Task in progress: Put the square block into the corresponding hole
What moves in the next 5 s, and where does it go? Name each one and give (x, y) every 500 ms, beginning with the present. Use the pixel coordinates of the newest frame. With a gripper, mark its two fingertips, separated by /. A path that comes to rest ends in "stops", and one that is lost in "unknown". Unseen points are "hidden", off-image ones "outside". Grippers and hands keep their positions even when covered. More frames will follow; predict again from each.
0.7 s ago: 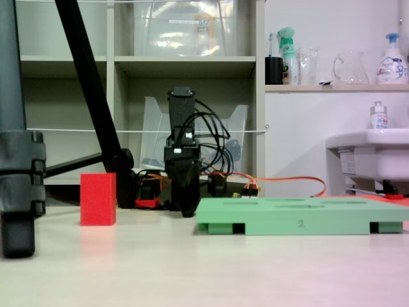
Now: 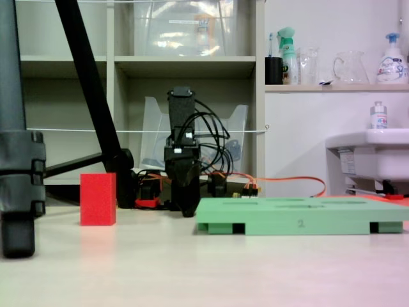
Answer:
red square block: (98, 199) (98, 199) (98, 199) (98, 199) (98, 199) (107, 198) (148, 177) (196, 156) (235, 163) (238, 174) (241, 180)
gripper: (188, 203)/(190, 221) (149, 210)/(173, 216) (119, 155)/(145, 157) (82, 163)/(126, 164) (81, 187)/(125, 186) (94, 198)/(122, 198) (103, 193)/(129, 192) (201, 151)/(226, 149) (219, 163)/(244, 162) (221, 172)/(247, 171) (226, 177)/(252, 176)

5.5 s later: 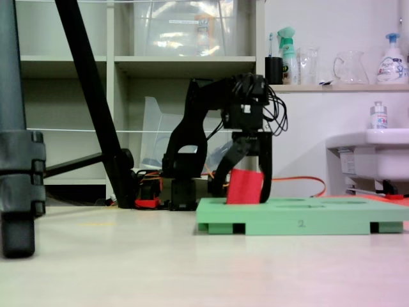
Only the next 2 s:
gripper: (220, 202)/(254, 203) (204, 122)/(244, 119) (155, 100)/(182, 116) (163, 171)/(174, 193) (170, 205)/(175, 222)

